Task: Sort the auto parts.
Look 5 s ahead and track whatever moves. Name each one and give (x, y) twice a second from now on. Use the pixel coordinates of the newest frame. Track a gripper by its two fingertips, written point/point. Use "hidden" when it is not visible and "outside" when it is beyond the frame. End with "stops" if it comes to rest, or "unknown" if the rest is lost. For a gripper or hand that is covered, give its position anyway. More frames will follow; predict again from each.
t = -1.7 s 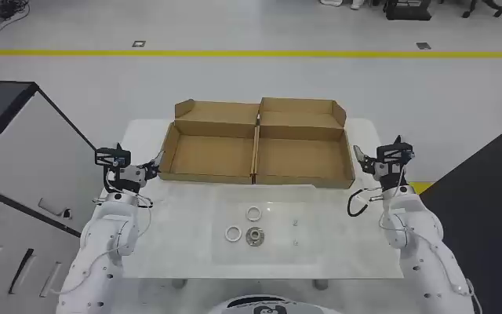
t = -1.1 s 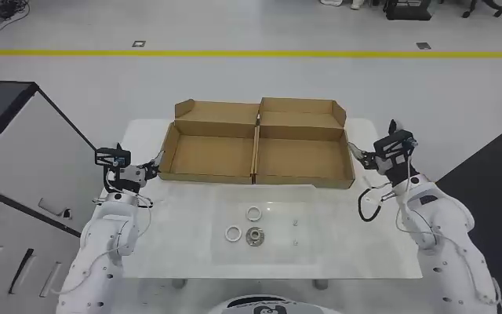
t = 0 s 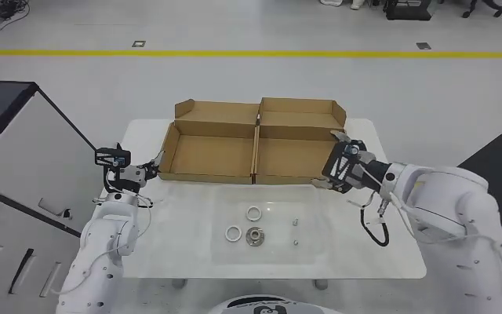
robot's right gripper: (310, 186)/(334, 132) (295, 207)/(307, 150) (299, 213)/(300, 156) (307, 223)/(300, 168) (310, 231)/(301, 177) (310, 229)/(302, 176) (307, 243)/(294, 188) (306, 252)/(295, 199) (301, 251)/(297, 203) (298, 244)/(297, 203) (295, 232)/(296, 210)

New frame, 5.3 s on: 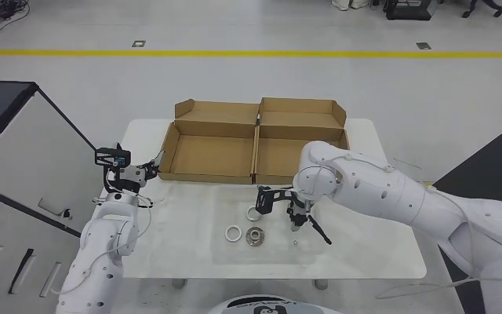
small silver bolt: hidden hidden (294, 225) (293, 226) (292, 228) (294, 227) (290, 232) (288, 233) (278, 230) (276, 214) (277, 210)
robot's right gripper: (295, 231)/(296, 210) (295, 230)/(297, 211) (295, 221)/(295, 220) (294, 222)/(294, 221) (292, 224)/(292, 223) (296, 225)/(296, 225) (293, 229)/(293, 228) (293, 229)/(293, 228) (277, 231)/(277, 230) (282, 206)/(281, 205) (282, 204)/(282, 203)

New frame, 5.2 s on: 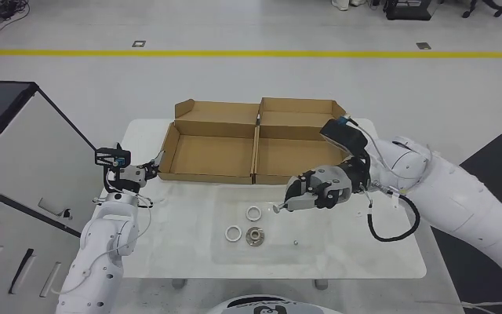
small silver bolt: (278, 208) (293, 205) (314, 204) (329, 202) (336, 201) (338, 199) (341, 197) (323, 192) (305, 187) (323, 189) (351, 192)
robot's right gripper: (282, 204)/(282, 203) (298, 200)/(297, 200) (321, 196)/(320, 195) (323, 198)/(322, 197) (379, 187)/(377, 186) (335, 196)/(333, 195) (340, 194)/(339, 194) (385, 189)/(382, 189) (314, 185)/(312, 184) (307, 193)/(305, 192) (347, 192)/(345, 191)

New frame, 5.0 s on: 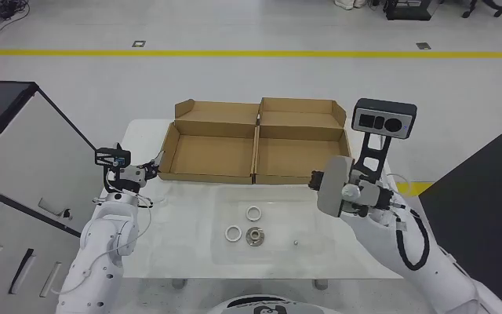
small silver bolt: (351, 192) (351, 192) (309, 148) (315, 133) (333, 125) (322, 119) (323, 133) (325, 148) (324, 155) (323, 157) (321, 159)
robot's right gripper: (347, 192)/(345, 191) (347, 192)/(345, 191) (310, 150)/(309, 150) (322, 130)/(322, 130) (337, 123)/(337, 123) (325, 117)/(325, 116) (325, 129)/(325, 129) (328, 146)/(328, 145) (325, 155)/(326, 154) (327, 155)/(327, 154) (325, 159)/(326, 159)

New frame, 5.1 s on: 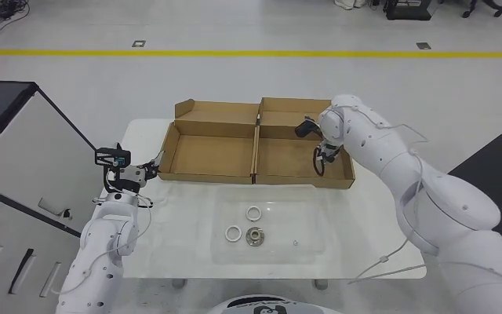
robot's right gripper: (325, 160)/(325, 159) (317, 165)/(326, 157) (302, 160)/(329, 137) (298, 155)/(324, 126) (305, 182)/(327, 144) (306, 193)/(325, 151) (304, 195)/(320, 150) (307, 213)/(310, 161) (305, 230)/(304, 177) (304, 233)/(301, 180) (304, 246)/(297, 193)

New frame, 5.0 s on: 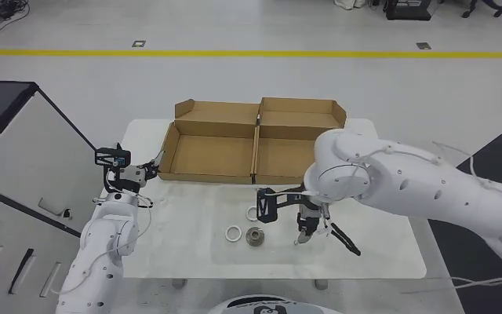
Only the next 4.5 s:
small silver nut: (296, 243) (296, 243) hidden hidden hidden hidden hidden hidden hidden (286, 235)
robot's right gripper: (304, 246)/(297, 193) (298, 242)/(296, 209) (295, 245)/(294, 223) (297, 248)/(296, 226) (297, 249)/(297, 234) (297, 250)/(297, 235) (296, 249)/(295, 236) (296, 243)/(296, 241) (294, 236)/(294, 235) (289, 231)/(289, 230)

